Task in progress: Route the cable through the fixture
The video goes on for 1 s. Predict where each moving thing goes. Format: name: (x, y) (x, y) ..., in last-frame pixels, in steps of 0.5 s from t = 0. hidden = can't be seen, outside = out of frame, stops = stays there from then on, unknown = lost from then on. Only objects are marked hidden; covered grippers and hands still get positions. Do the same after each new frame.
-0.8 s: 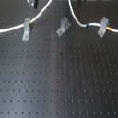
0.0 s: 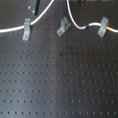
white cable with colored bands: (60, 19) (62, 23) (62, 25)

